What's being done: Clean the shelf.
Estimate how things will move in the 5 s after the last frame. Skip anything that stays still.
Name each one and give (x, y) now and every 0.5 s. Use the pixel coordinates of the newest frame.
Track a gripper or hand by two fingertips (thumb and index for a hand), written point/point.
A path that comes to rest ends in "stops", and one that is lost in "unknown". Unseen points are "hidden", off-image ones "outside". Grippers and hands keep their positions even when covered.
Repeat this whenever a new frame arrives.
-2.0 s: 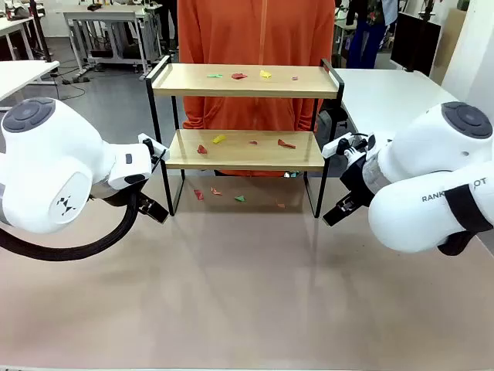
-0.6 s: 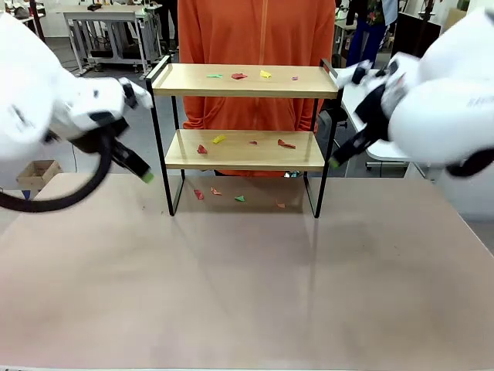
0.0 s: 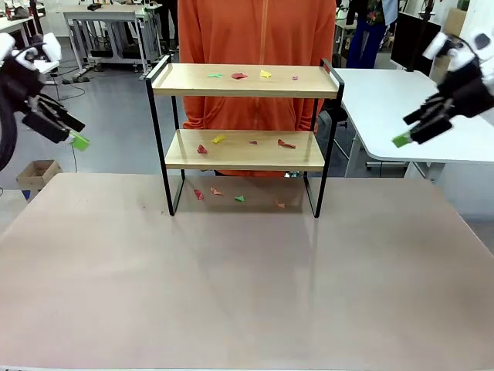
turquoise microfiber duster: hidden hidden hidden hidden hidden hidden hidden (345, 94) (358, 97) (364, 101) (362, 101)
human hand: outside outside outside outside outside outside outside (357, 87)/(347, 109) (369, 94)/(360, 119) (375, 100)/(367, 126) (374, 101)/(366, 126)
robot's left gripper: (85, 148)/(84, 129) (84, 168)/(91, 146) (77, 161)/(84, 138) (73, 155)/(84, 140) (66, 147)/(80, 127) (64, 143)/(77, 122) (60, 143)/(72, 122) stops
robot's right gripper: (407, 126)/(398, 145) (425, 139)/(421, 159) (423, 136)/(420, 157) (422, 122)/(425, 134) (431, 126)/(439, 138) (443, 124)/(452, 137) stops

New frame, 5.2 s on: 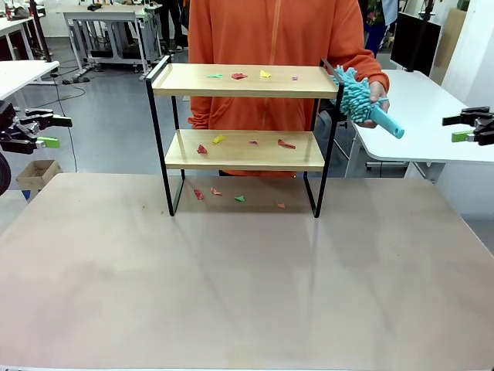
human hand: (374, 100)/(364, 125) (369, 99)/(361, 124) (365, 98)/(357, 123) (366, 99)/(358, 124) (367, 100)/(359, 125) (367, 102)/(359, 127) (367, 104)/(359, 128) (367, 104)/(359, 128) (368, 103)/(360, 128) (375, 101)/(362, 130) (360, 124)/(349, 143)
robot's right gripper: (443, 123)/(452, 136) (465, 77)/(455, 81) (422, 86)/(398, 89) (433, 80)/(409, 84) (415, 93)/(381, 102) (406, 113)/(372, 119) (401, 125)/(368, 128) (387, 132)/(370, 133) (386, 130)/(372, 131) (382, 132)/(377, 132) (381, 133)/(377, 133)

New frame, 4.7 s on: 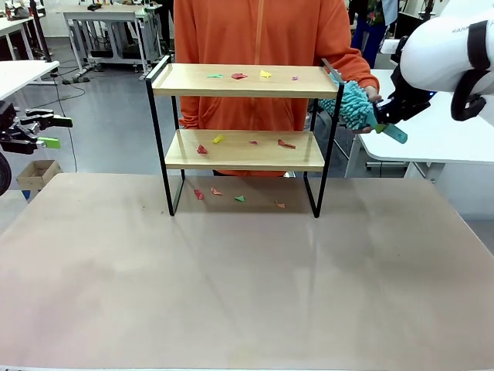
turquoise microfiber duster: (360, 107) (359, 109) (359, 109) (378, 127) (418, 160) (422, 206) (390, 239) (369, 243) stops
human hand: (378, 100)/(363, 131) (348, 140)/(340, 150) outside outside outside outside outside outside (255, 103)/(254, 109) (244, 119)/(244, 129) (241, 124)/(242, 134)
robot's right gripper: (382, 132)/(377, 132) (381, 133)/(377, 133) (381, 133)/(377, 133) (404, 140)/(399, 140) (471, 164)/(467, 166) outside (464, 226)/(466, 229) (444, 224)/(446, 227) stops

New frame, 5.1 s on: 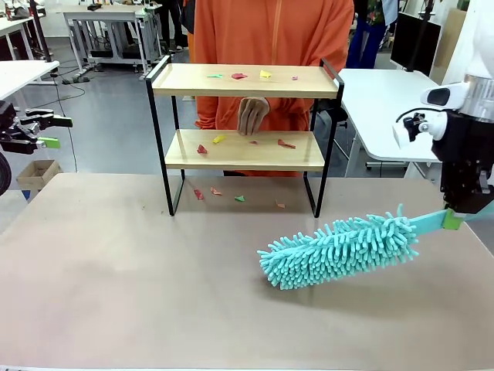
turquoise microfiber duster: (369, 244) (355, 232) (317, 216) (265, 199) (234, 192) (221, 186) (212, 171) (198, 153) (189, 141) (185, 135) (184, 130)
human hand: (241, 124)/(242, 134) (241, 124)/(242, 134) (258, 123)/(260, 133) (287, 122)/(290, 131) outside outside outside outside outside outside outside
robot's right gripper: (446, 225)/(448, 229) (444, 225)/(446, 229) (378, 206)/(376, 209) (303, 210)/(299, 213) (301, 212)/(297, 215) (263, 222)/(258, 225) (246, 209)/(239, 211) (222, 191)/(216, 192) (209, 177)/(203, 177) (189, 171)/(183, 171) (188, 162)/(182, 162)

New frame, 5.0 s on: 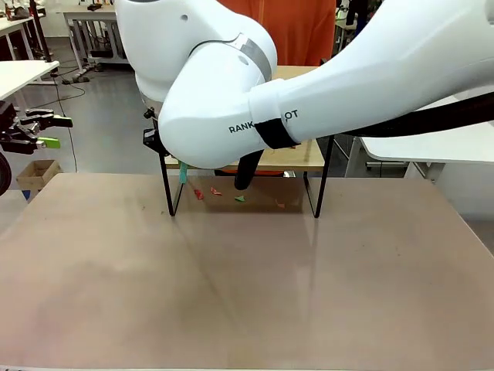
turquoise microfiber duster: (184, 130) (186, 132) (191, 133) (200, 133) (214, 131) (249, 127) (283, 128) (302, 129) (304, 128) (287, 128) (267, 148)
long red paper scrap: (286, 144) (286, 144) (286, 144) (286, 144) (286, 144) (286, 144) (311, 150) (304, 186) (298, 203) stops
robot's right gripper: (188, 162)/(182, 162) (193, 170)/(187, 169) (192, 171)/(187, 171) (199, 172)/(193, 172) (218, 166)/(212, 165) (255, 161)/(249, 161) (291, 163)/(285, 163) (323, 167)/(317, 167) (311, 158)/(304, 158) (309, 158)/(303, 159) (302, 168)/(297, 169)

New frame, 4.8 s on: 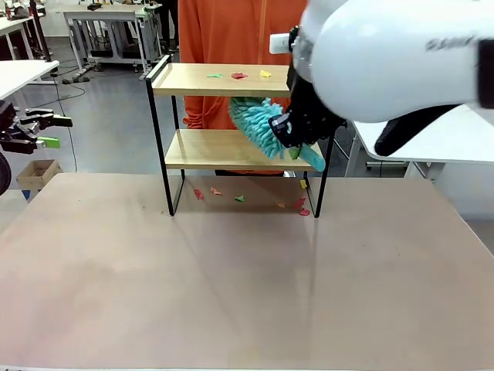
turquoise microfiber duster: (269, 131) (263, 175) (322, 215) (369, 244) (381, 250) (381, 250) (381, 250) (381, 250) (374, 248) (364, 245) (324, 239)
human hand: outside outside outside outside outside outside outside (222, 173)/(224, 183) (222, 173)/(224, 183) (222, 174)/(224, 184) (237, 153)/(237, 162)
robot's right gripper: (300, 155)/(294, 156) (317, 190)/(313, 192) (388, 225)/(387, 228) (459, 243)/(460, 248) (462, 246)/(462, 251) (462, 246)/(462, 251) (462, 246)/(462, 251) (462, 246)/(462, 251) (462, 246)/(462, 251) (462, 246)/(462, 251) (375, 249)/(372, 253)

